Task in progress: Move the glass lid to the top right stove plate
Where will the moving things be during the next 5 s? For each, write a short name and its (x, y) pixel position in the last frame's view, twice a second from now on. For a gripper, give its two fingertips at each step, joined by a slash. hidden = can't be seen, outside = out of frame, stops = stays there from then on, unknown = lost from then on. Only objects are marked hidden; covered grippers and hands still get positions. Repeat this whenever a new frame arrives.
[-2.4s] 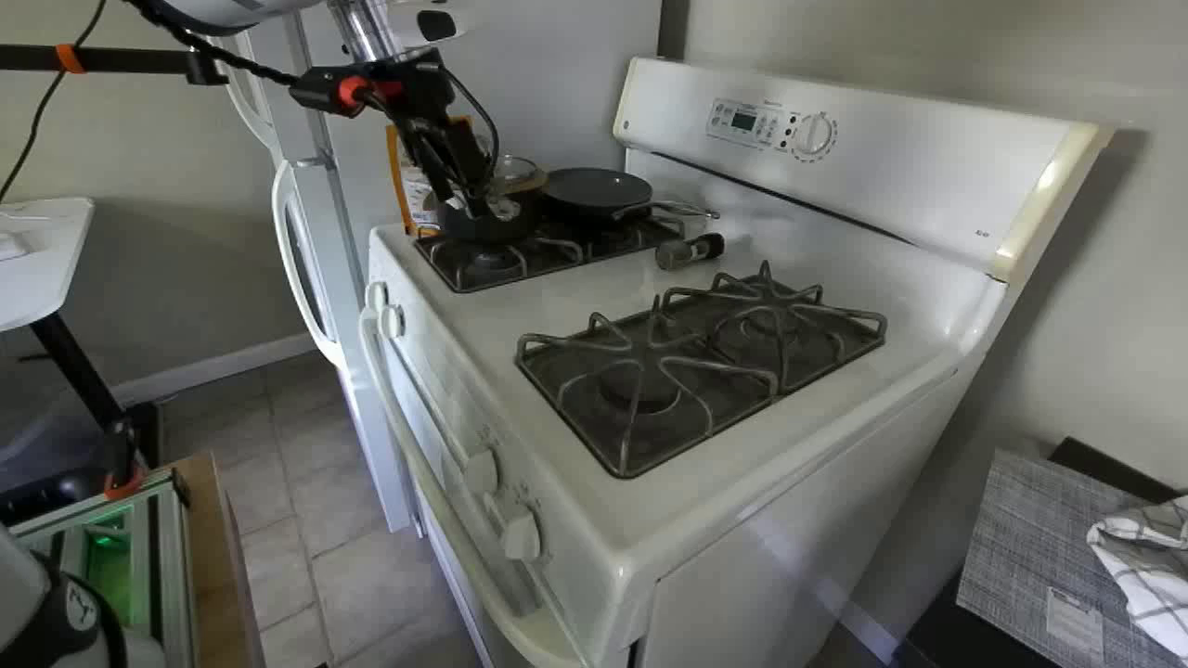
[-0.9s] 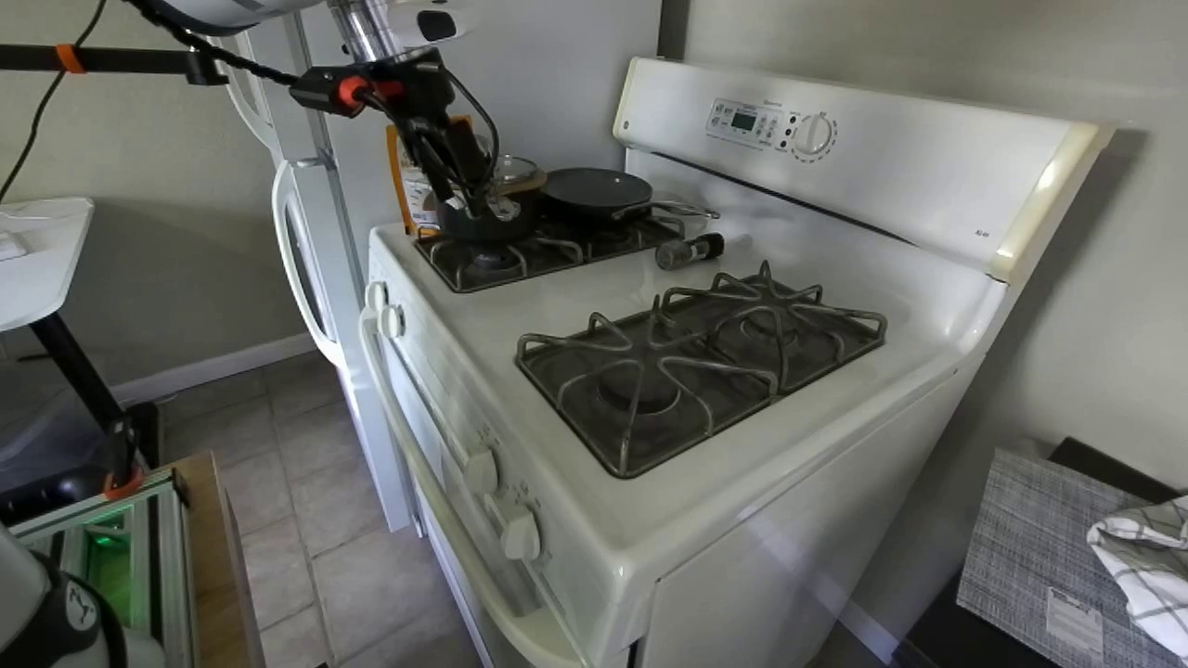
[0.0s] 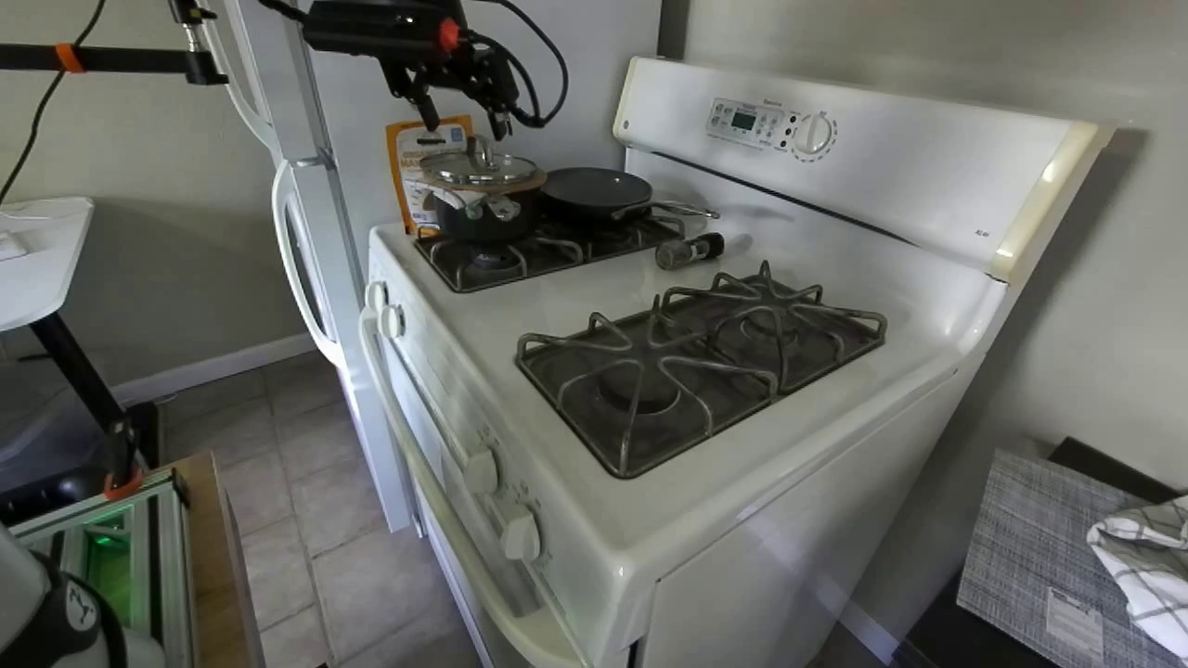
glass lid: (479, 169) (479, 169) (479, 169) (479, 169) (479, 169) (479, 169) (479, 169) (479, 169) (480, 168) (481, 166) (491, 147)
gripper: (499, 137)/(437, 130) (517, 116)/(447, 112) (506, 113)/(437, 105) (513, 143)/(449, 141) (508, 139)/(467, 143) (512, 136)/(454, 141) (506, 148)/(460, 152) (506, 159)/(472, 161) (495, 159)/(479, 160) (491, 157)/(482, 158) (494, 139)/(485, 139)

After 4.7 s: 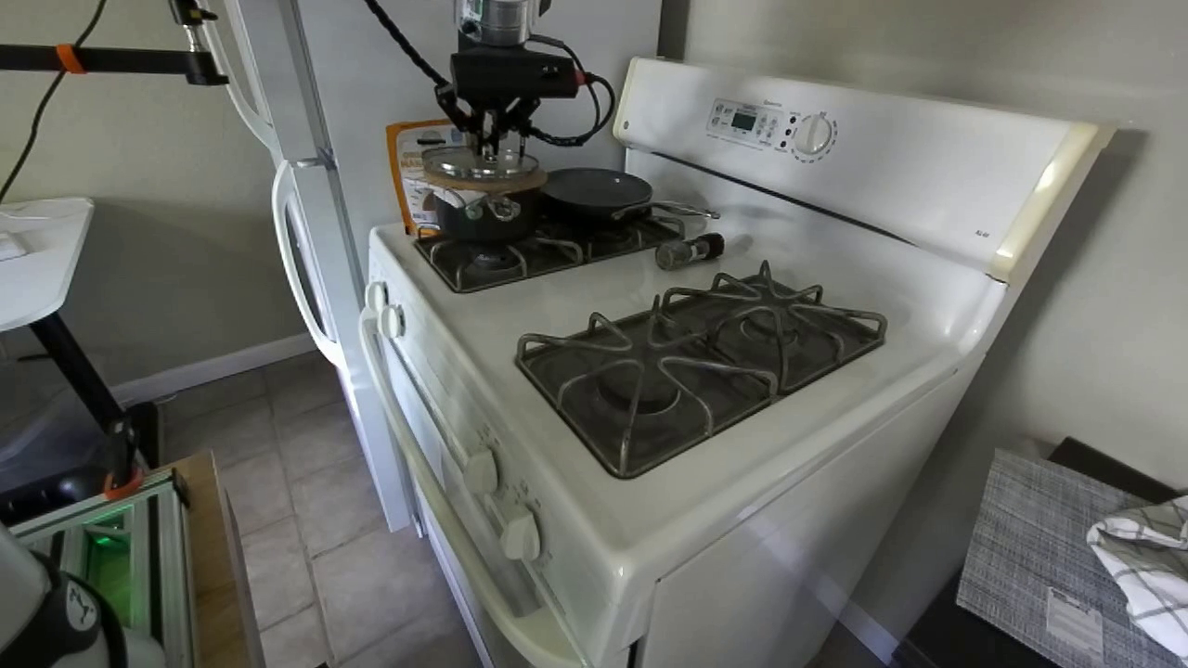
glass lid: (481, 161) (501, 141) (587, 145) (620, 184) (654, 223) (693, 258) (751, 275) (781, 270) (783, 276) (778, 285) (778, 291)
gripper: (491, 153)/(482, 153) (508, 132)/(499, 132) (595, 138)/(585, 137) (661, 202)/(651, 199) (676, 236)/(667, 231) (699, 249)/(690, 245) (754, 266)/(744, 262) (783, 258)/(774, 255) (783, 266)/(774, 262) (775, 274)/(767, 271) (777, 279)/(769, 276)

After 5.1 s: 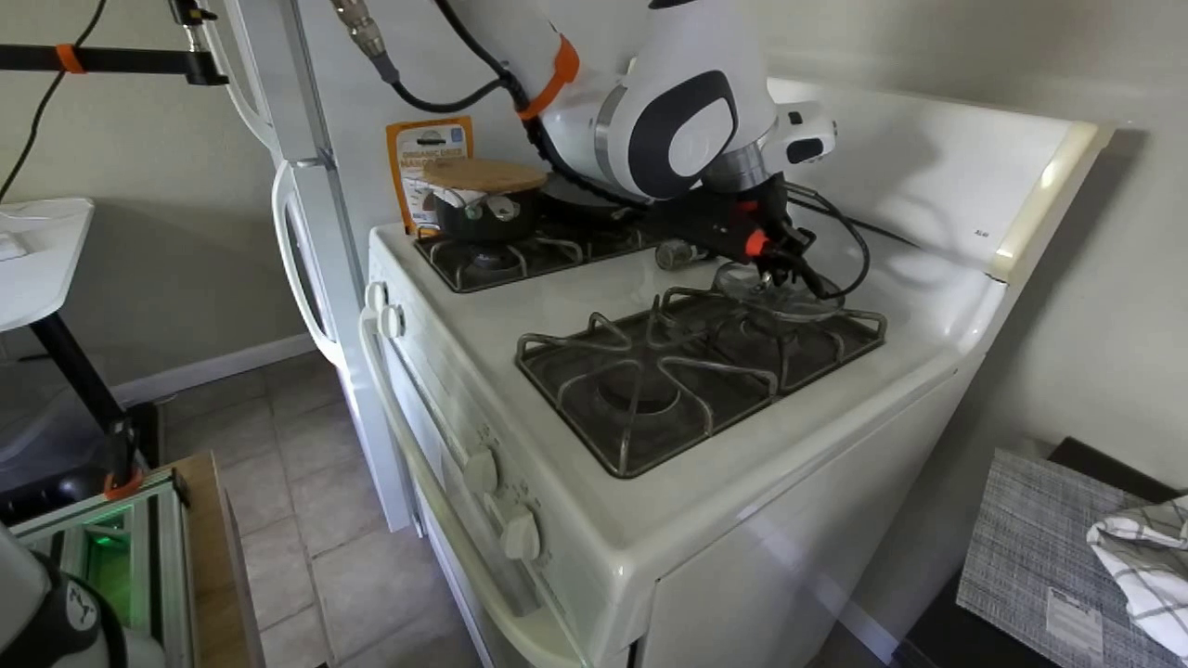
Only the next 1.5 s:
gripper: (778, 280)/(770, 277) (784, 283)/(761, 275) (776, 259)/(722, 239) (714, 193)/(650, 170)

